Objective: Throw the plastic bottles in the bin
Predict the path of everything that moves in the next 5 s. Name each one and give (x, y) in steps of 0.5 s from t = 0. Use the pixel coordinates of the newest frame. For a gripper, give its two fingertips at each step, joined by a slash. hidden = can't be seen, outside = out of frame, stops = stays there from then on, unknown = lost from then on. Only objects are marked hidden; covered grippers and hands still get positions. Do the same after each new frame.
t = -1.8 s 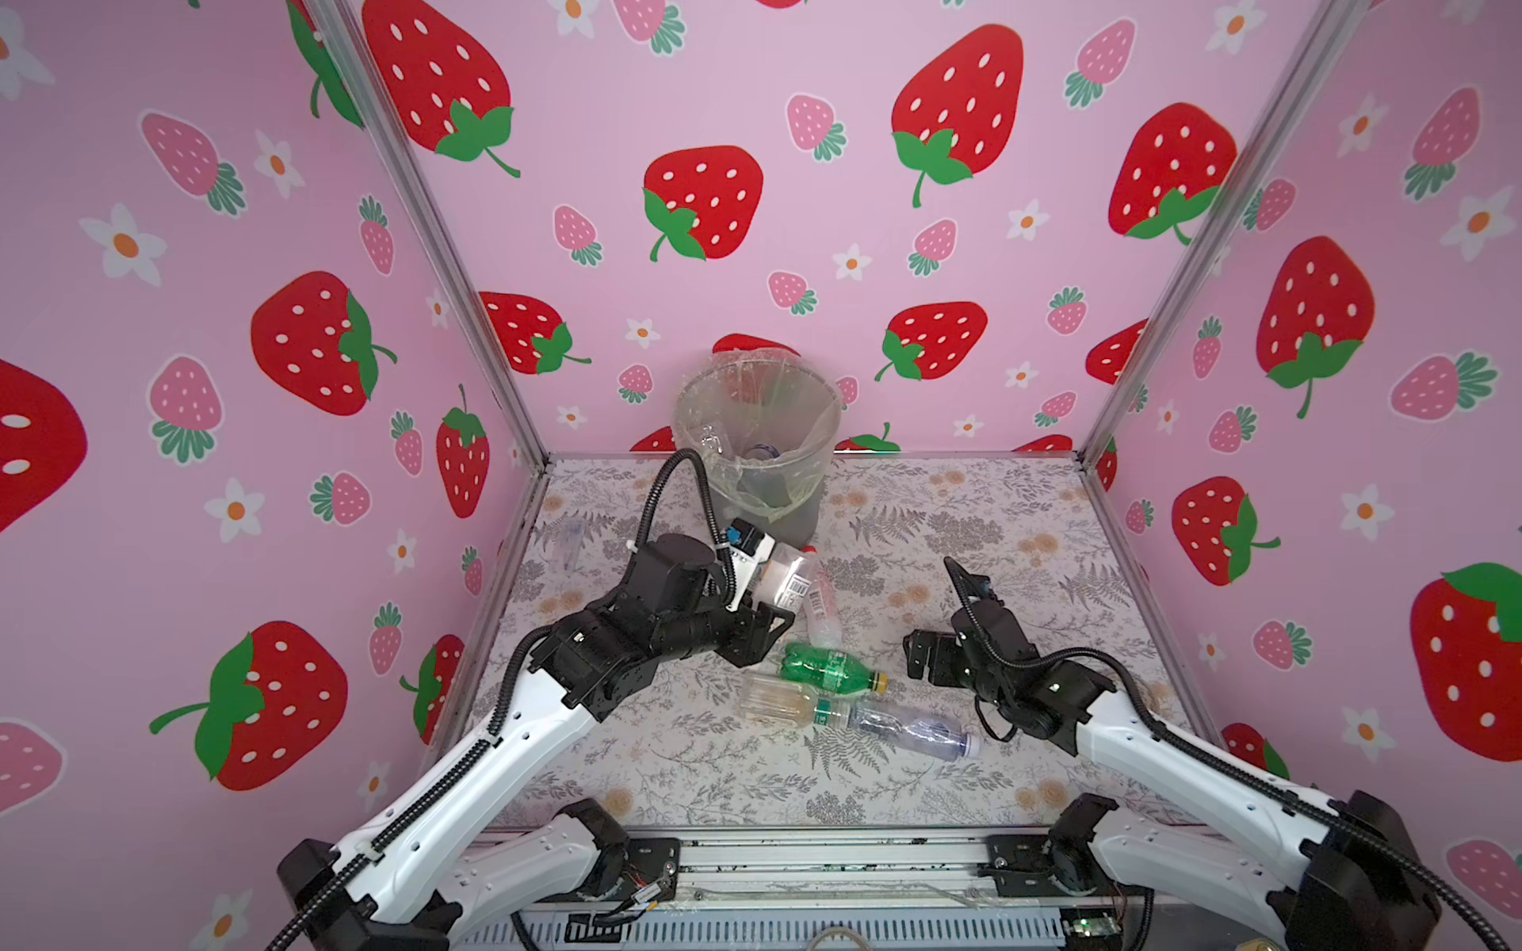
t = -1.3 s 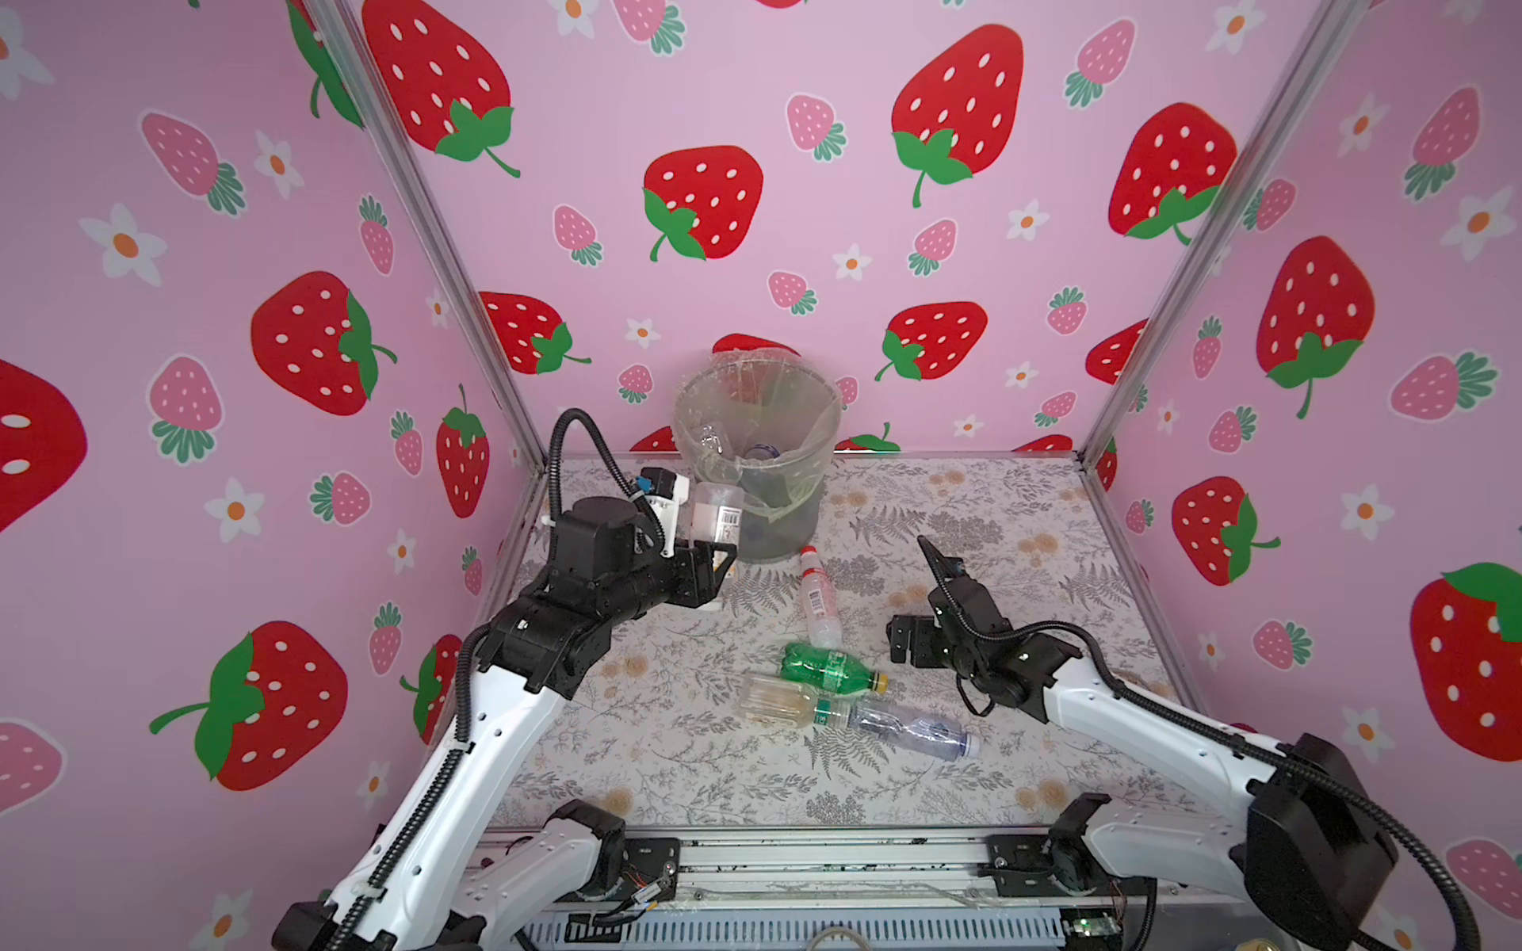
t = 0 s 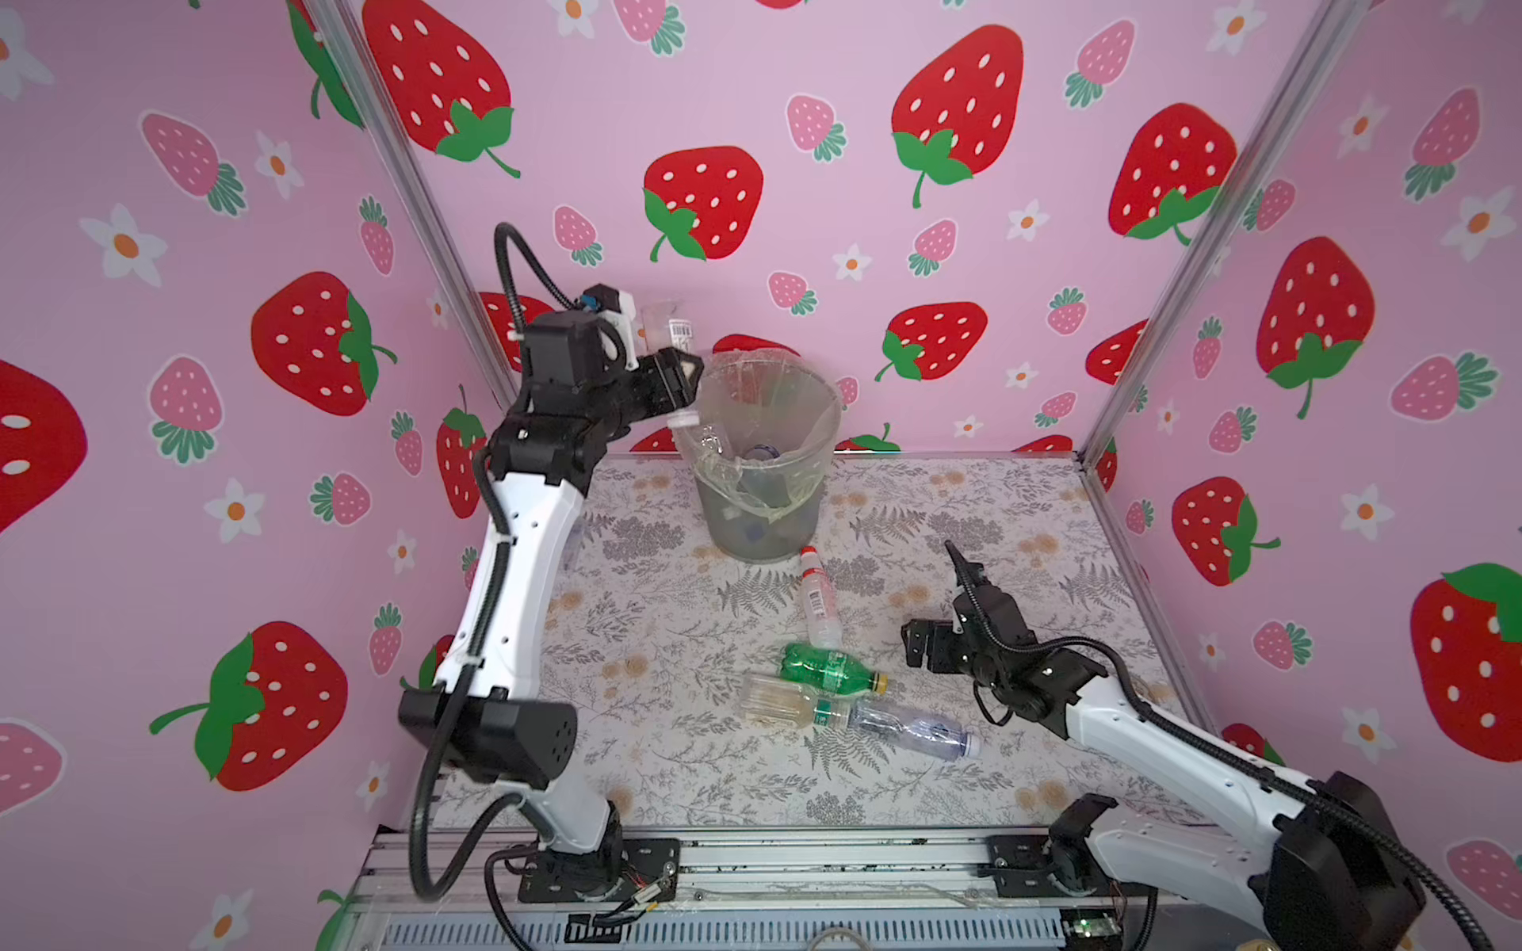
clear bottle with white label: (671, 361) (705, 397) (740, 433) (768, 461) stops
robot's left gripper: (665, 376)/(701, 366) (677, 375)/(730, 361) (658, 440)/(714, 431) (656, 520)/(709, 510) (653, 571)/(705, 561) (654, 585)/(706, 574) stops
robot's right gripper: (904, 628)/(959, 634) (907, 628)/(962, 633) (911, 630)/(968, 630) (905, 646)/(961, 639) (880, 688)/(934, 671) (876, 725)/(929, 705) (883, 745)/(938, 727) (879, 774)/(934, 752) (895, 771)/(935, 759) (900, 770)/(928, 762) (903, 759)/(932, 754)

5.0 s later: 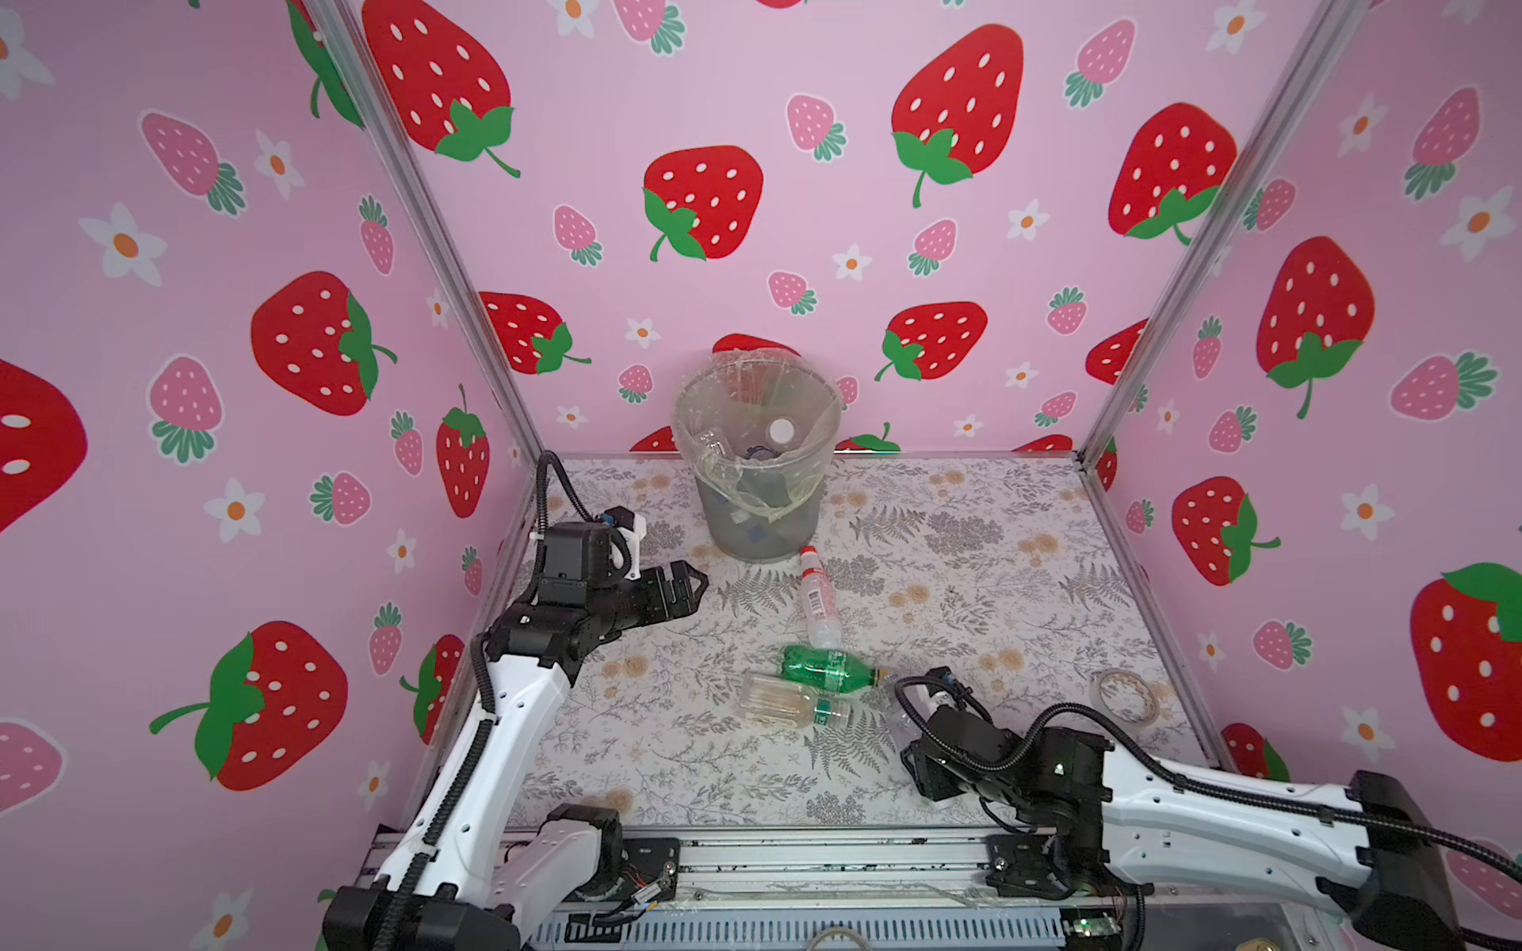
bluish clear bottle: (923, 728) (901, 685) (878, 616) (854, 548) (838, 500) (866, 517) (812, 439) (738, 400) (733, 409) stops
robot's right gripper: (904, 757)/(933, 752) (888, 711)/(919, 707) (864, 641)/(894, 638) (838, 572)/(867, 569) (819, 506)/(848, 504) (850, 542)/(878, 540) (828, 502)/(857, 500) (736, 354)/(794, 354) (789, 387)/(849, 386) (835, 501)/(891, 498) (881, 576)/(935, 579)

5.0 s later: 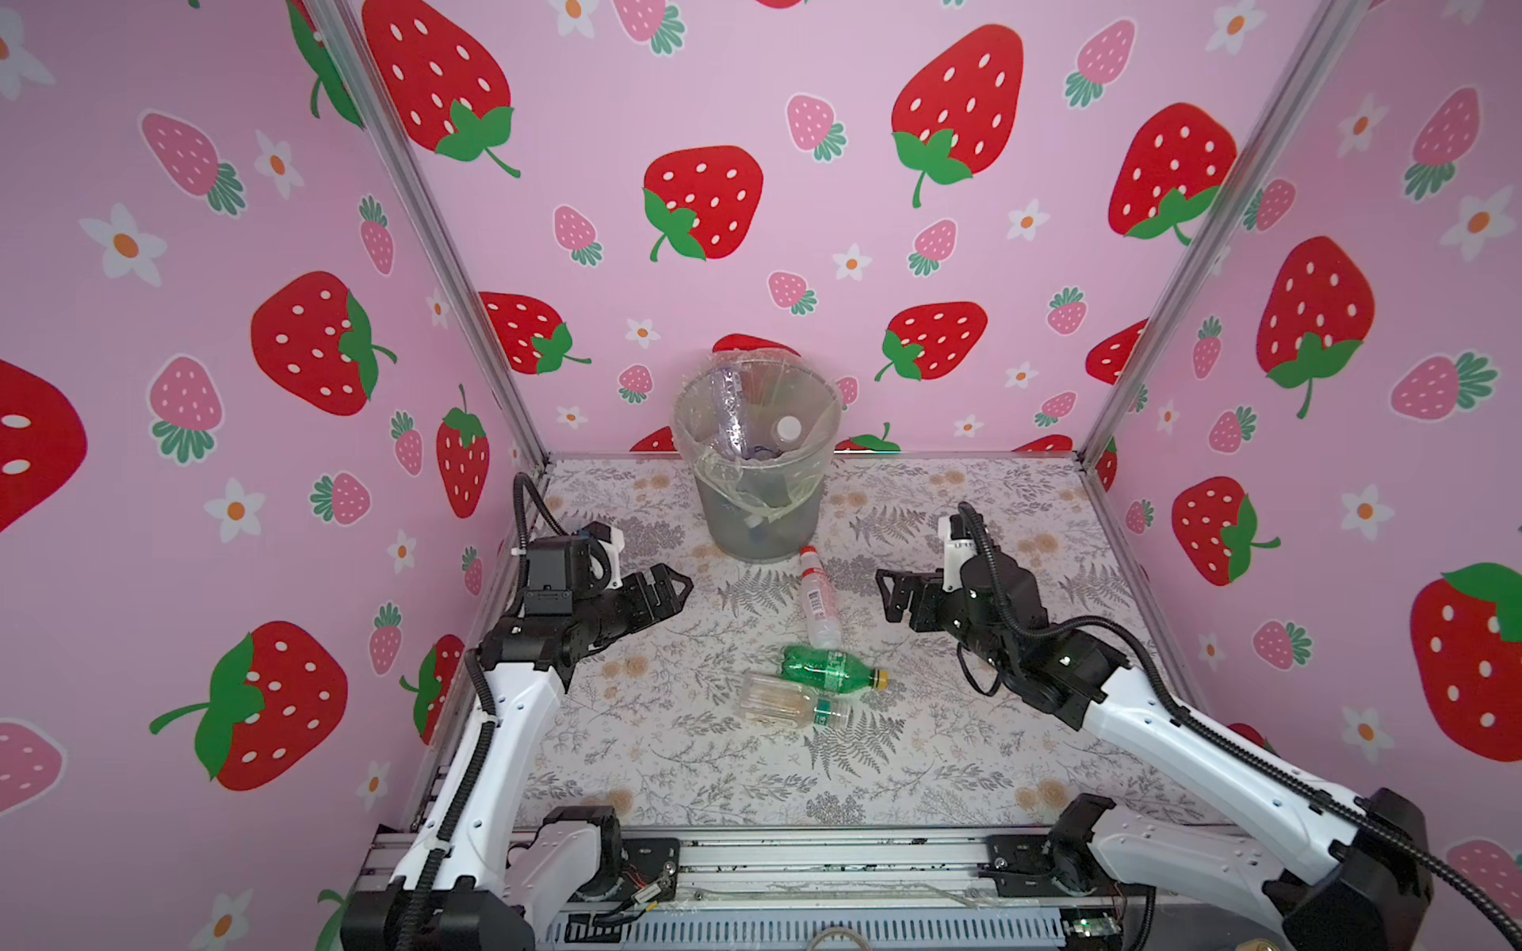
robot's left gripper: (643, 605)/(690, 584) (674, 635)/(726, 616) (673, 682)/(726, 648) (706, 695)/(758, 661) (723, 707)/(775, 672) (742, 710)/(790, 672) (739, 723)/(785, 684) (737, 720)/(785, 684) (745, 671)/(803, 673) (756, 681)/(804, 720) (750, 699)/(792, 742)
robot's right gripper: (879, 571)/(932, 574) (906, 616)/(957, 623) (917, 628)/(968, 639) (922, 637)/(972, 648) (925, 642)/(976, 654) (927, 641)/(978, 653) (930, 641)/(980, 654) stops

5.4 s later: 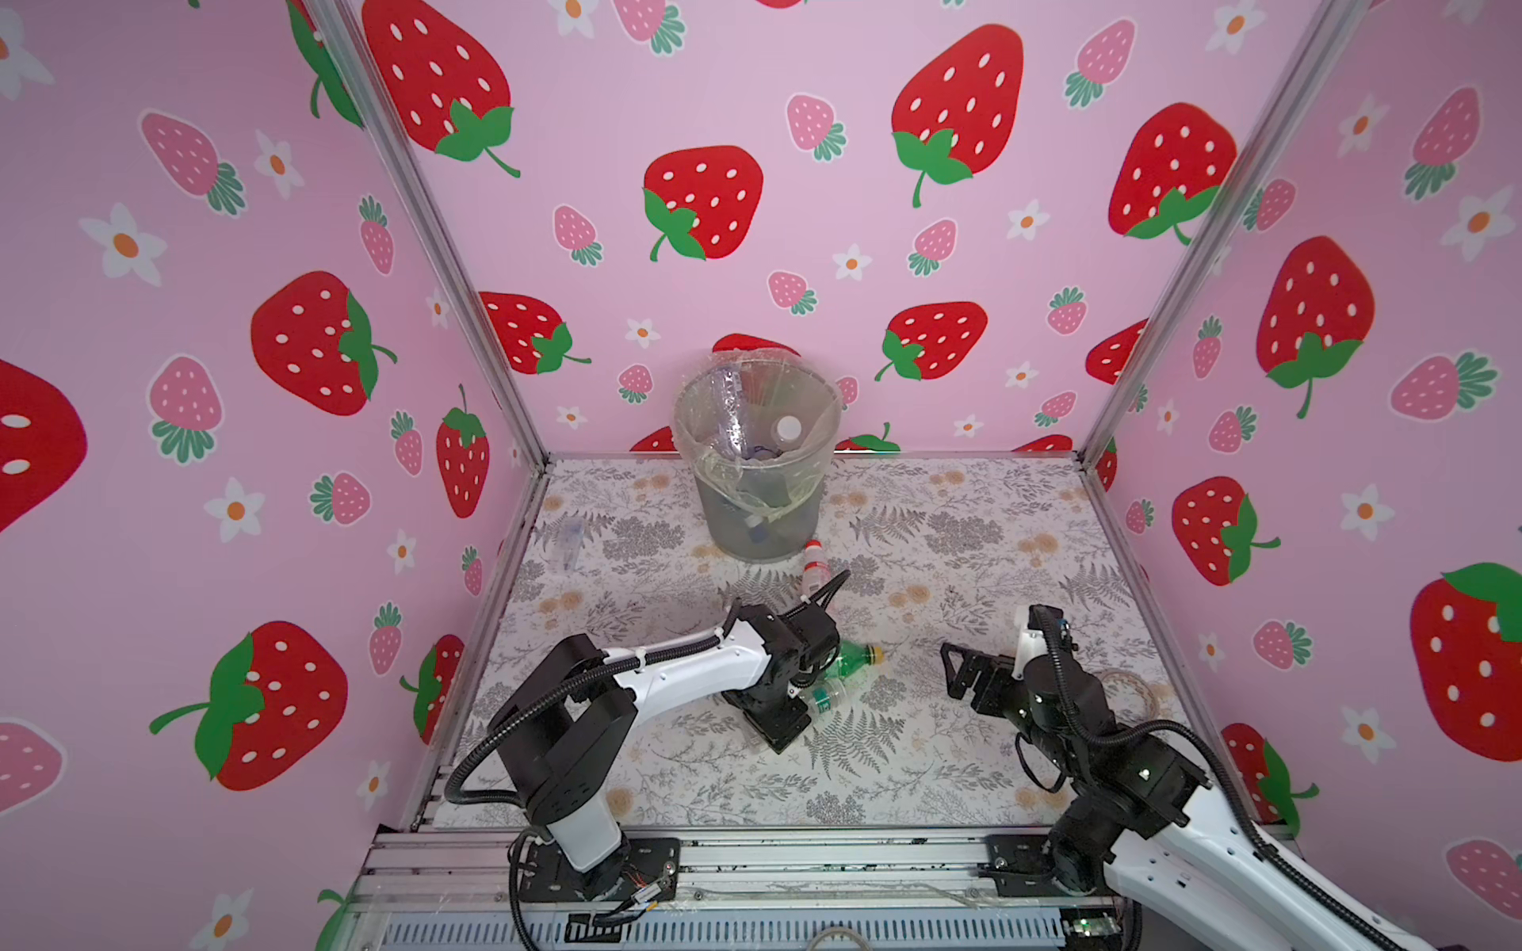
clear bottle with green neck band: (792, 711) (785, 690) (772, 654) (732, 561) (687, 523) (725, 478) (764, 446) stops
robot's left gripper: (752, 710)/(784, 743) (758, 701)/(782, 727) (758, 678)/(788, 701) (741, 595)/(774, 604) (671, 568)/(704, 567) (701, 449)/(735, 445) (713, 390)/(772, 381) (653, 476)/(713, 465) (622, 587)/(676, 563) (616, 598)/(667, 571) (615, 599)/(664, 571)
robot's right gripper: (944, 647)/(994, 661) (945, 647)/(995, 662) (940, 649)/(992, 664) (936, 652)/(989, 666) (931, 647)/(983, 662) (931, 644)/(983, 659) (937, 642)/(989, 657) (920, 638)/(973, 654) (894, 619)/(945, 642) (872, 602)/(921, 627) (841, 588)/(889, 611)

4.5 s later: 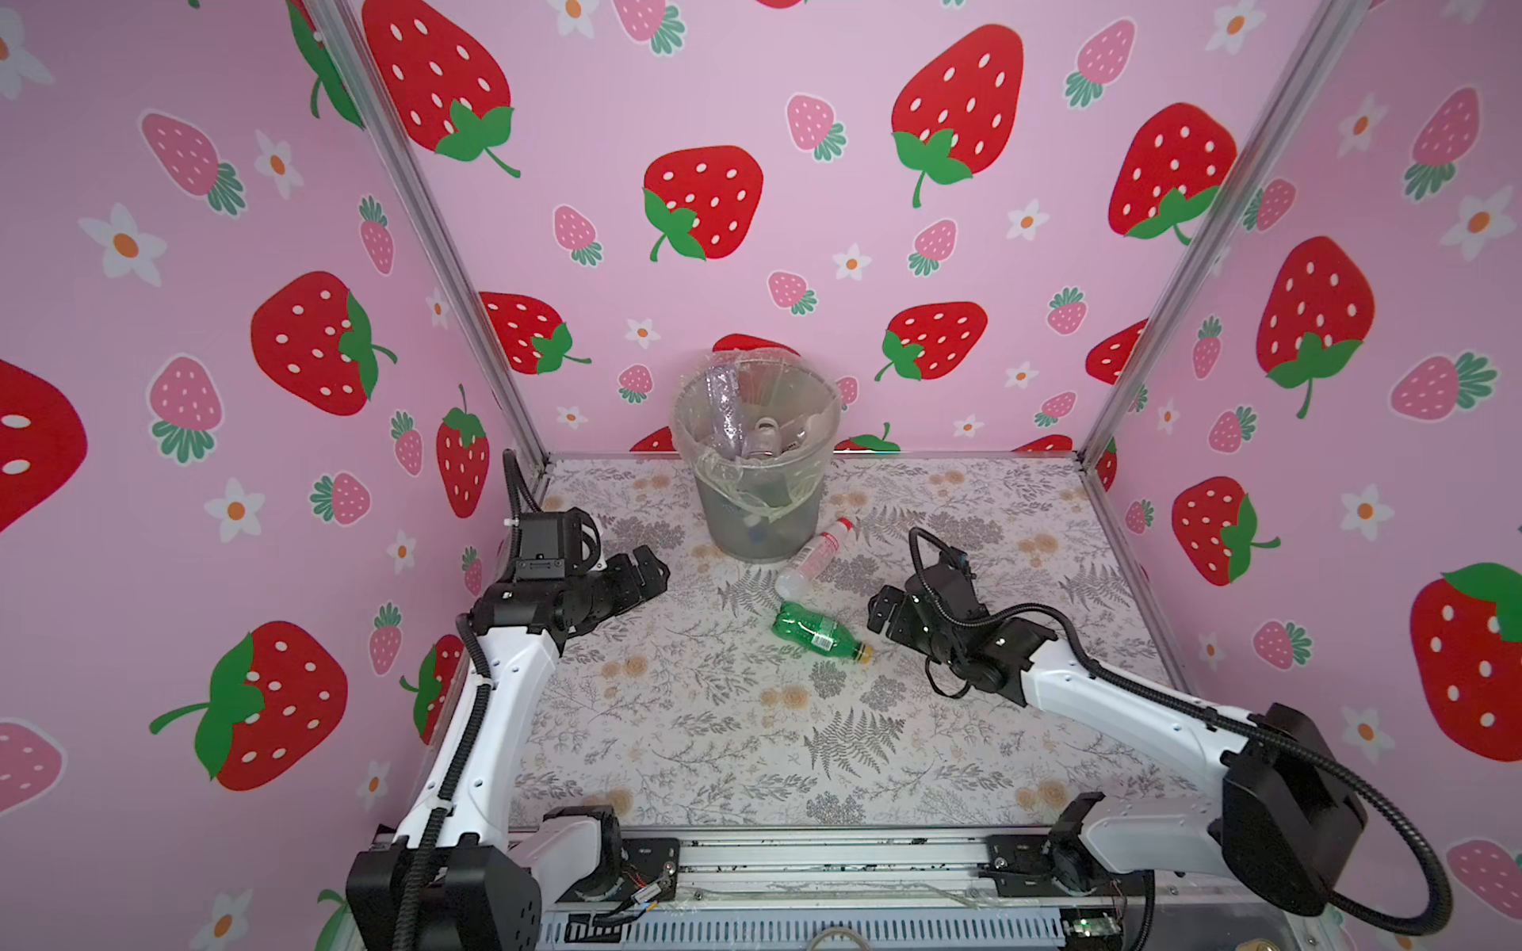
red-capped bottle: (813, 559) (813, 559) (813, 559) (813, 559) (813, 559) (813, 559) hidden hidden (868, 537) (887, 524) (878, 488)
robot's right gripper: (872, 602)/(921, 627) (841, 588)/(889, 611) (809, 574)/(855, 596) (788, 561)/(832, 583) (782, 568)/(821, 590) (782, 567)/(809, 585) (787, 574)/(809, 589) (809, 577)/(830, 591) (836, 567)/(859, 580) (866, 565)/(893, 576) (847, 544)/(876, 548)

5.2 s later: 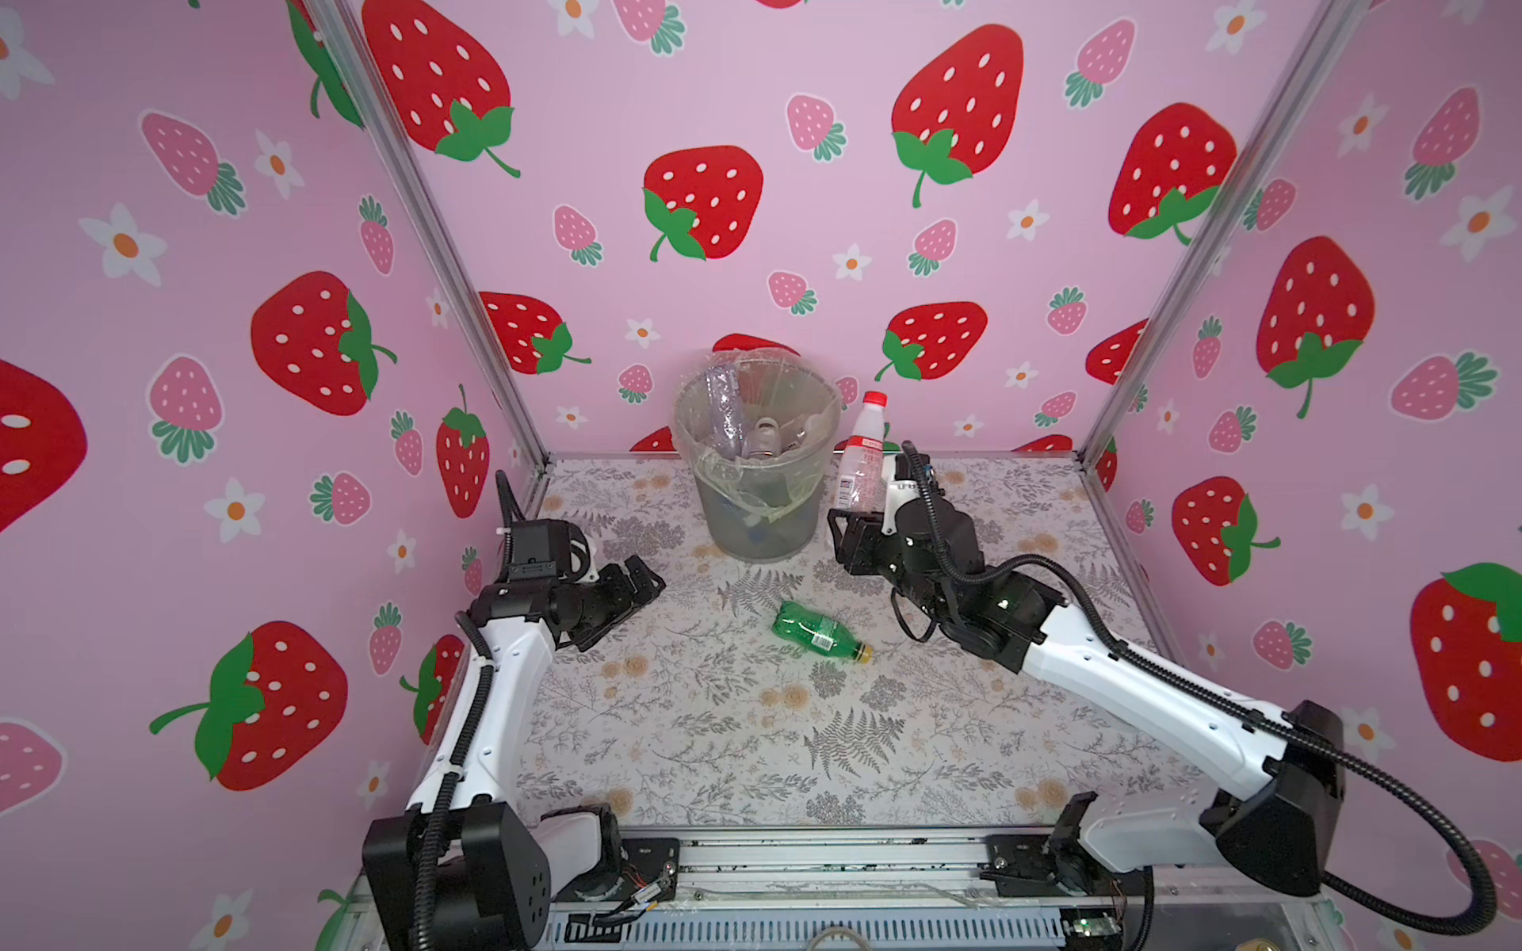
red-capped bottle: (861, 461) (821, 456) (747, 394) (774, 394) stops
robot's right gripper: (831, 514)/(861, 517) (796, 508)/(828, 510) (742, 374)/(796, 393) (783, 425)/(837, 441) (814, 476)/(868, 490) (851, 553)/(905, 562) (850, 598)/(903, 596) (829, 628)/(881, 609) (817, 637)/(866, 612) (799, 650)/(844, 619) (794, 651)/(836, 618)

